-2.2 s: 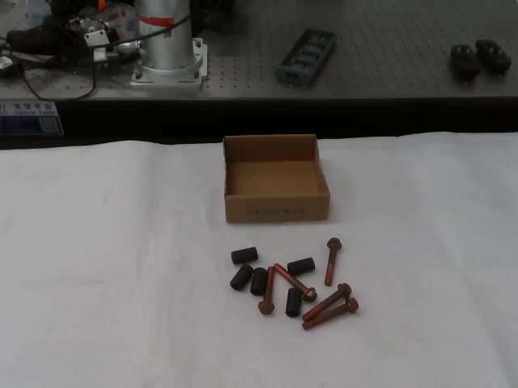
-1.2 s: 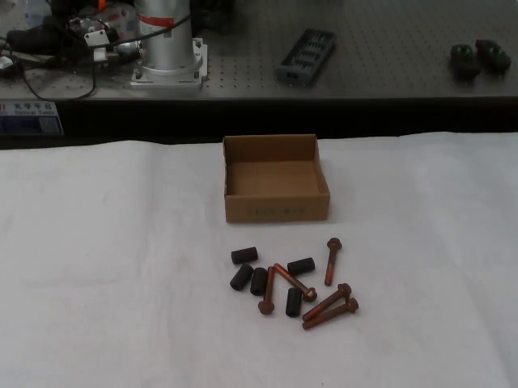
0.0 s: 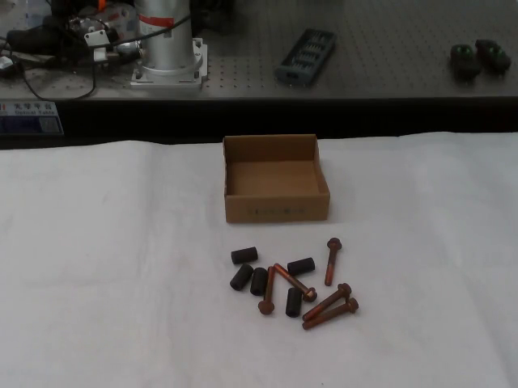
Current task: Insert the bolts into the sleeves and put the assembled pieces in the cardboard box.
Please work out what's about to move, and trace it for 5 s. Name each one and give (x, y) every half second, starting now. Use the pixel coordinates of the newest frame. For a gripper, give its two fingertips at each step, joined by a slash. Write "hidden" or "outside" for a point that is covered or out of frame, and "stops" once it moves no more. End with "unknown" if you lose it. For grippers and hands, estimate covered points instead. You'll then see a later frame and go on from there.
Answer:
copper bolt: (327, 302) (327, 302) (327, 302) (327, 302) (327, 302) (327, 302) (326, 301) (325, 300) (324, 298) (321, 296) (319, 294)
left gripper: outside (49, 377)/(56, 386) (48, 376)/(55, 386) (48, 375)/(55, 386) (48, 375)/(55, 386) (48, 375)/(55, 386) (48, 375)/(55, 386) (40, 372)/(49, 386) (32, 369)/(42, 384) stops
right gripper: outside (500, 297)/(516, 317) (412, 294)/(431, 312) (348, 296)/(370, 313) (338, 300)/(362, 320) (328, 305)/(354, 328) (331, 302)/(348, 319) (329, 304)/(345, 319) (327, 306)/(342, 320) (323, 307)/(338, 321) (321, 310)/(335, 322)

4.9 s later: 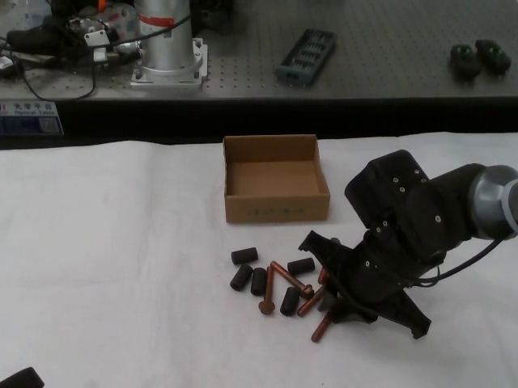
copper bolt: (328, 319) (333, 327) (377, 343) (412, 353) (422, 337) (432, 328) (427, 333) stops
left gripper: (32, 369)/(42, 384) (32, 369)/(42, 384) (38, 360)/(37, 384) (44, 347)/(29, 385) (130, 288)/(99, 311) (242, 283)/(213, 284) (241, 291)/(224, 297) (244, 290)/(229, 299) (247, 285)/(231, 299) (248, 279)/(231, 300) (244, 263)/(233, 271)
right gripper: (320, 308)/(334, 321) (327, 318)/(338, 325) (367, 331)/(376, 338) (401, 335)/(404, 342) (410, 320)/(412, 328) (421, 309)/(419, 318) (416, 313)/(413, 322) stops

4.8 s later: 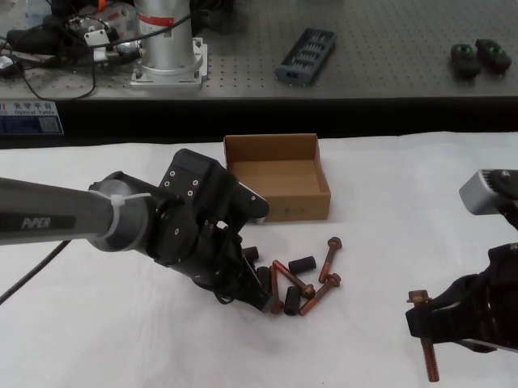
copper bolt: (426, 335) (427, 335) (382, 272) (343, 205) (340, 174) (340, 163) (339, 159) (339, 158) (339, 152) (338, 157) (335, 165)
black sleeve: hidden hidden (241, 251) (286, 245) (299, 233) (314, 233) (319, 228) (315, 221) (314, 215) (314, 214) (316, 207)
left gripper: (247, 275)/(236, 283) (240, 246)/(230, 254) (245, 251)/(236, 259) (291, 251)/(292, 258) (306, 239)/(309, 246) (320, 239)/(322, 246) (327, 234)/(329, 241) (324, 227)/(326, 234) (324, 220)/(326, 226) (324, 218)/(327, 225) (326, 211)/(329, 218)
right gripper: (414, 315)/(411, 324) (414, 316)/(411, 325) (374, 254)/(372, 260) (339, 186)/(335, 192) (336, 153)/(332, 158) (337, 143)/(334, 148) (336, 139)/(333, 144) (338, 137)/(334, 141) (338, 129)/(335, 134) (337, 134)/(334, 138) (335, 142)/(332, 147)

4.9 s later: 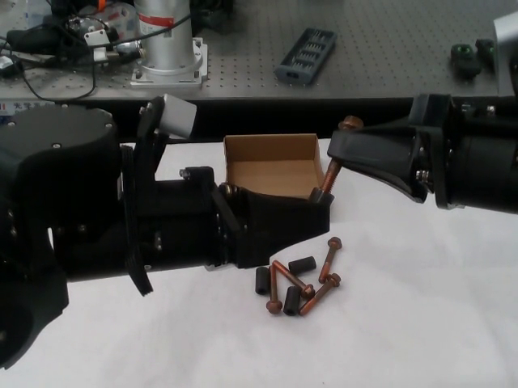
copper bolt: (335, 164) (337, 169) (327, 186) (318, 204) (307, 167) (274, 171) (264, 158) (276, 166) (277, 177) (275, 183) (275, 183)
black sleeve: (316, 209) (319, 202) (318, 202) (318, 202) (314, 152) (282, 155) (270, 147) (280, 159) (280, 173) (278, 181) (278, 181)
left gripper: (325, 213)/(328, 219) (329, 206)/(332, 213) (328, 207)/(331, 213) (328, 207)/(330, 214) (321, 158)/(325, 166) (288, 160)/(291, 168) (273, 149)/(274, 158) (283, 158)/(278, 167) (283, 147)/(270, 160) (275, 150)/(253, 169) (240, 217)/(223, 241)
right gripper: (334, 141)/(331, 145) (337, 148)/(333, 154) (326, 152)/(318, 158) (315, 157)/(303, 163) (313, 214)/(303, 223) (343, 248)/(336, 257) (437, 287)/(440, 297) (471, 292)/(475, 302) (474, 291)/(478, 302) (480, 307)/(484, 317) (493, 338)/(499, 350)

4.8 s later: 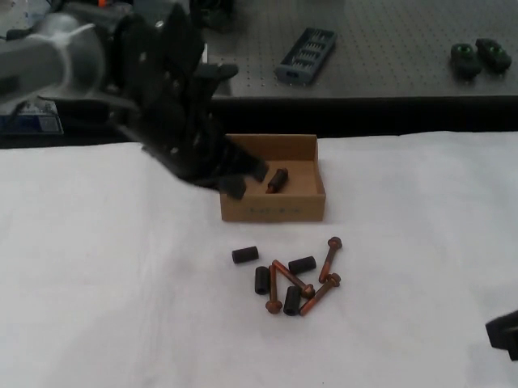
left gripper: (264, 171)/(240, 192) (205, 287)/(197, 315) (194, 301)/(187, 336) (195, 289)/(185, 331) (197, 287)/(186, 330) (197, 286)/(186, 328) (197, 284)/(187, 327) (200, 276)/(189, 320) stops
right gripper: (488, 330)/(494, 341) (501, 349)/(507, 364) (458, 333)/(471, 350) (402, 308)/(424, 327) (321, 274)/(342, 287) (314, 283)/(335, 295) (317, 286)/(338, 299) (313, 296)/(331, 309) (311, 295)/(329, 308) (309, 294)/(324, 304) (308, 293)/(320, 299)

